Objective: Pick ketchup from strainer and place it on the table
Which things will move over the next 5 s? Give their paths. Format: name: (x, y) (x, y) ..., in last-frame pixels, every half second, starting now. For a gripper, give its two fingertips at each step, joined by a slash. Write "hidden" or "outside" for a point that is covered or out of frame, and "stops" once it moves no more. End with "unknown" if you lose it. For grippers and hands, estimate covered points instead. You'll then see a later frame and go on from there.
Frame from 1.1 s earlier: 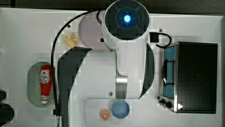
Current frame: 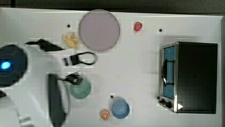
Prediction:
red ketchup bottle: hidden (46, 83) (46, 83) (46, 83) (46, 83) (46, 83) (39, 89) (35, 90) (58, 75) (83, 57) hidden
gripper: (75, 78)/(54, 68) (38, 87)/(16, 84) (33, 88)/(14, 88) (52, 88)/(36, 88) (52, 83)/(37, 82) (48, 81)/(38, 81) (44, 90)/(33, 88) (33, 91)/(20, 90) (55, 72)/(41, 71) (104, 56)/(91, 53) (137, 59)/(125, 55)

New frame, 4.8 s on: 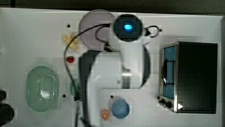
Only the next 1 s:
red ketchup bottle: hidden (133, 59) (126, 64)
gripper: (128, 57)/(116, 53) (137, 67)/(126, 63) (123, 70)/(113, 67)

